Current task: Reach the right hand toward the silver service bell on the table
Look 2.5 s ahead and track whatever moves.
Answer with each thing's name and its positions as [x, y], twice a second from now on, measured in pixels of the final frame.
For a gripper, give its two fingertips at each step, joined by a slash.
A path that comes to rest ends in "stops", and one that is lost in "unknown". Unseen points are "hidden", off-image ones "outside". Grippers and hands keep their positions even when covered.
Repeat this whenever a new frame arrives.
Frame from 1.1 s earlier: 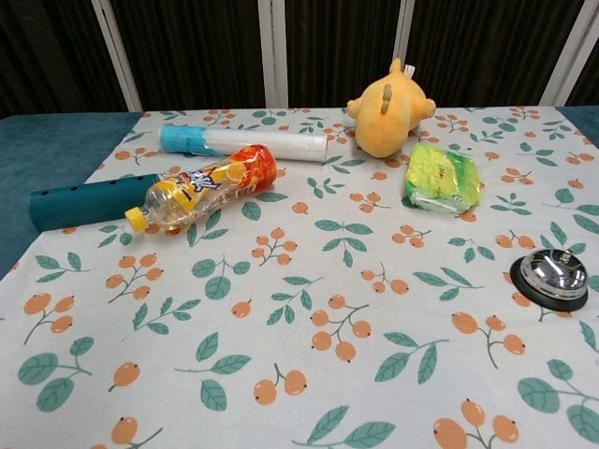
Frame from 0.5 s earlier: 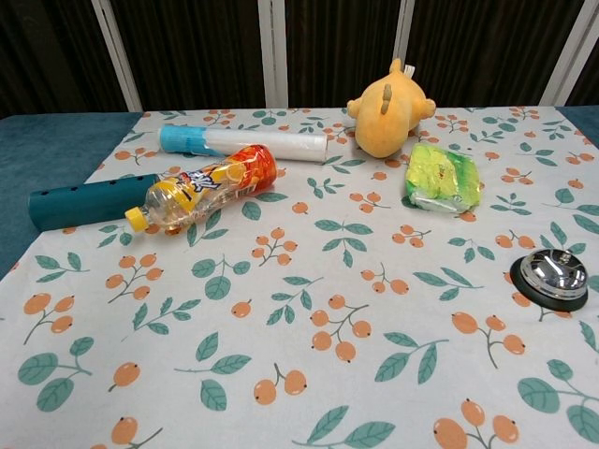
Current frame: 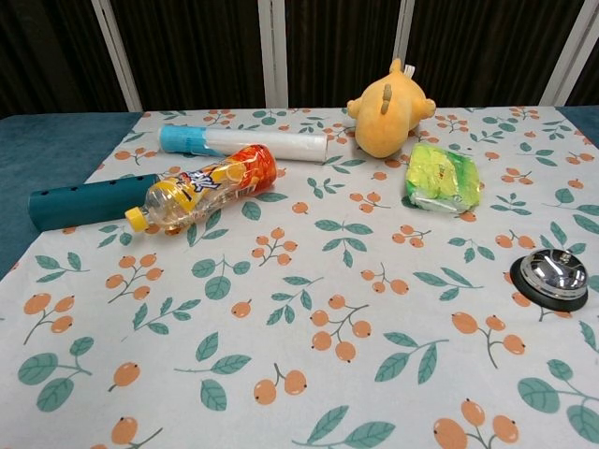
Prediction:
orange gripper: outside outside [572, 233]/[582, 223] [561, 242]/[568, 235] [568, 231]/[571, 228] [575, 199]/[577, 196]

